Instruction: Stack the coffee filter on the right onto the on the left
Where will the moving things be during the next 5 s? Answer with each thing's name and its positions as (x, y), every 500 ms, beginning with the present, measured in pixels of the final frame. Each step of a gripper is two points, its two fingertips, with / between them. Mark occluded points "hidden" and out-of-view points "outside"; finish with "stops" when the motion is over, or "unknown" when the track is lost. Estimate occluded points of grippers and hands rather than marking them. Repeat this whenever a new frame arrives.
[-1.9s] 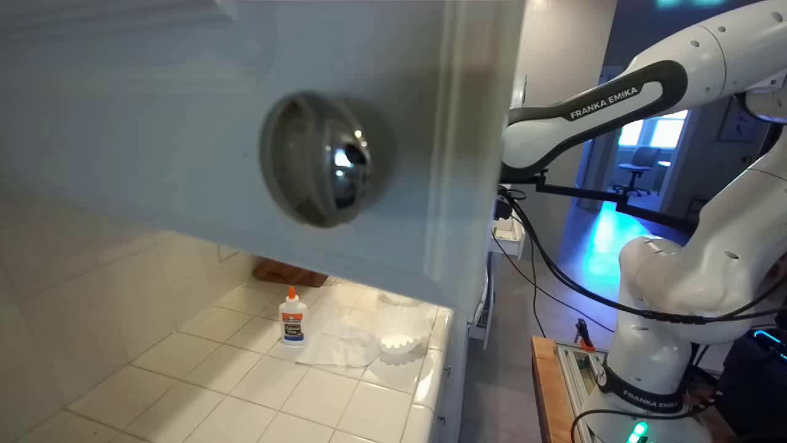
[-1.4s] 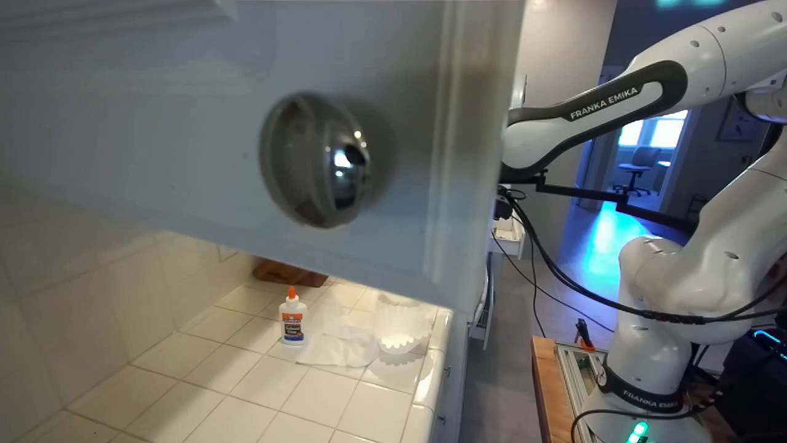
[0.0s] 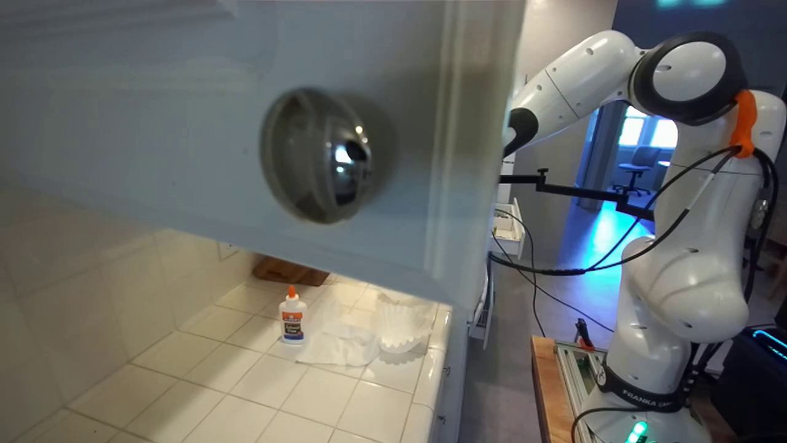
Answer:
gripper: (399, 256)/(405, 273) (399, 256)/(403, 274) (405, 267)/(405, 286) (403, 271)/(402, 291) (403, 277)/(403, 294) (402, 285)/(402, 291) (400, 288)/(400, 288) (395, 275)/(395, 276) (397, 266)/(397, 267) (400, 272)/(400, 273) (404, 284)/(404, 284)

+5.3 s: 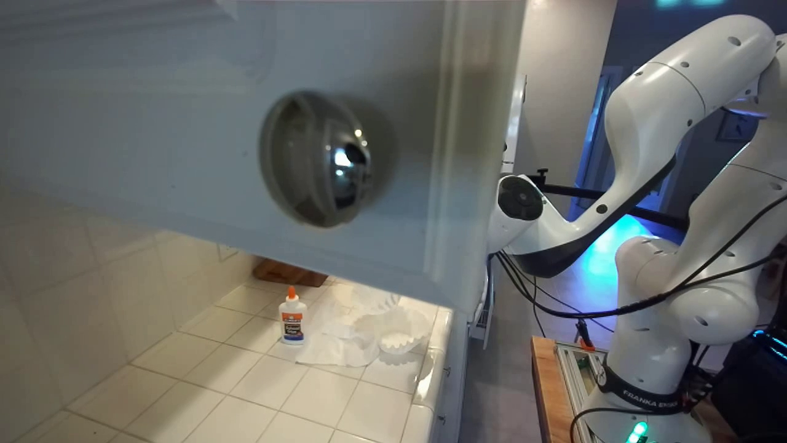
white paper coffee filter: (374, 290) (373, 300) (377, 305) (388, 309) (395, 313) (393, 315) (390, 319) (392, 320) stops
gripper: (401, 287)/(401, 287) (398, 294)/(398, 295) (404, 303)/(404, 303) (413, 306)/(413, 306) (425, 309)/(426, 309) (414, 307)/(414, 307) (405, 312)/(405, 312) (401, 316)/(414, 323) (391, 308)/(422, 327) (429, 291)/(463, 314) (462, 273)/(490, 297)

